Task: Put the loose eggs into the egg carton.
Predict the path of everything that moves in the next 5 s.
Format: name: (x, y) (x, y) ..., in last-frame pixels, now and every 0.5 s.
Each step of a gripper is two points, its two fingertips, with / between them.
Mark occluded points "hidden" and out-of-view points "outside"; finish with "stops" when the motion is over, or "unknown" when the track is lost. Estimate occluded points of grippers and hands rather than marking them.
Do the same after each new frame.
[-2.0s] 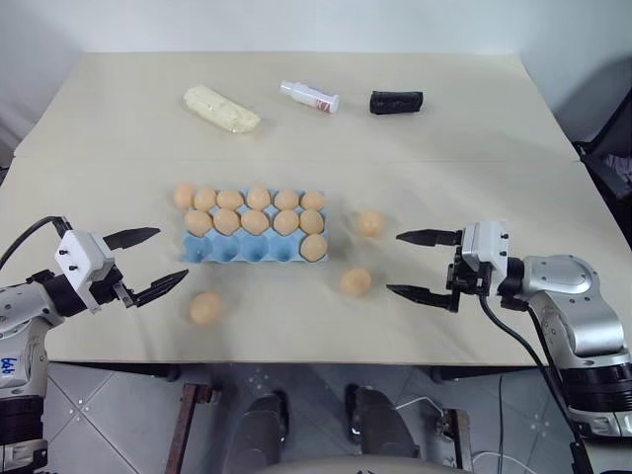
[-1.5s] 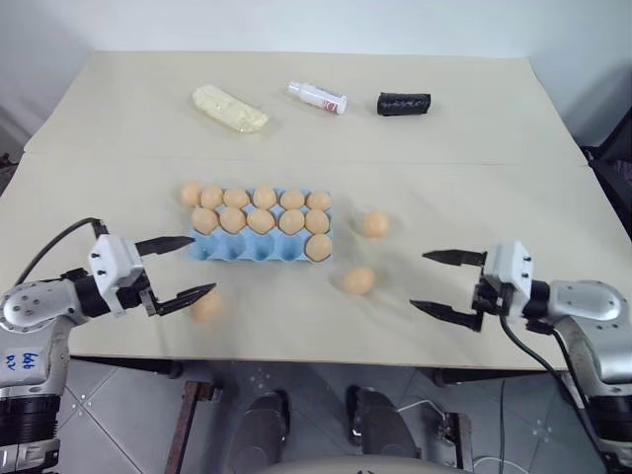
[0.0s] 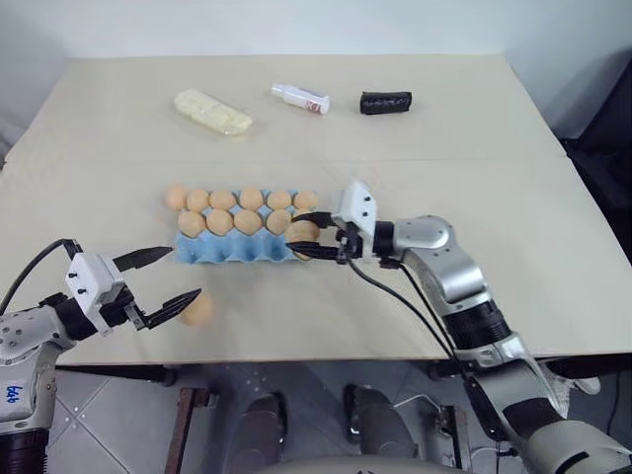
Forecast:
brown egg: (302, 234) (291, 239) (280, 243) (271, 245) (270, 248) (262, 249) (258, 250) stops
brown egg: hidden hidden (357, 219) (352, 219) (352, 220) (322, 206) (246, 219) (227, 248) (225, 253) stops
brown egg: (196, 310) (197, 310) (198, 311) (194, 311) (191, 315) (184, 319) (180, 322) (178, 322) (177, 320) (172, 320) (170, 318)
brown egg: (177, 198) (176, 198) (174, 199) (169, 203) (165, 203) (155, 204) (148, 205) stops
left gripper: (174, 248)/(202, 288) (191, 244)/(218, 285) (208, 240)/(233, 282) (220, 246)/(243, 288) (206, 254)/(232, 294) (171, 256)/(206, 290) (132, 275)/(173, 303) (129, 275)/(171, 301) (163, 270)/(199, 303) (152, 270)/(188, 303) (156, 292)/(190, 324)
right gripper: (291, 219)/(285, 244) (353, 230)/(337, 257) (414, 241)/(389, 271) (424, 234)/(396, 264) (368, 209)/(347, 233) (326, 192)/(307, 216) (252, 205)/(233, 234) (238, 204)/(227, 249) (343, 237)/(334, 283) (341, 241)/(334, 295) (317, 243)/(317, 302)

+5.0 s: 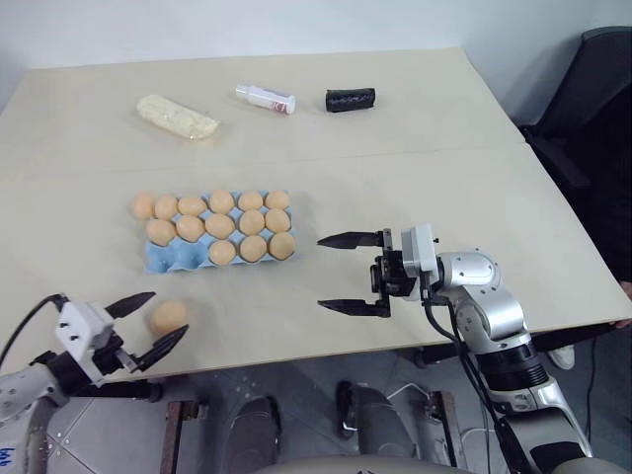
brown egg: (170, 318) (170, 315) (196, 244) (188, 257) (186, 257) (186, 257) (181, 261) stops
brown egg: (144, 205) (143, 206) (146, 204) (141, 207) (140, 207) (140, 207) (132, 213) (128, 218) (107, 221) (118, 222) (153, 252)
left gripper: (156, 292)/(190, 324) (182, 293)/(199, 308) (203, 222)/(224, 239) (138, 220)/(184, 245) (41, 284)/(96, 284) (80, 184)/(129, 185) (102, 188)/(146, 186) (102, 198)/(139, 195) (93, 219)/(126, 216) (130, 203)/(151, 218) (158, 232)/(182, 253)
right gripper: (317, 243)/(317, 302) (318, 239)/(315, 297) (319, 234)/(313, 289) (322, 236)/(314, 292) (318, 228)/(307, 282) (320, 226)/(307, 279) (321, 219)/(307, 272) stops

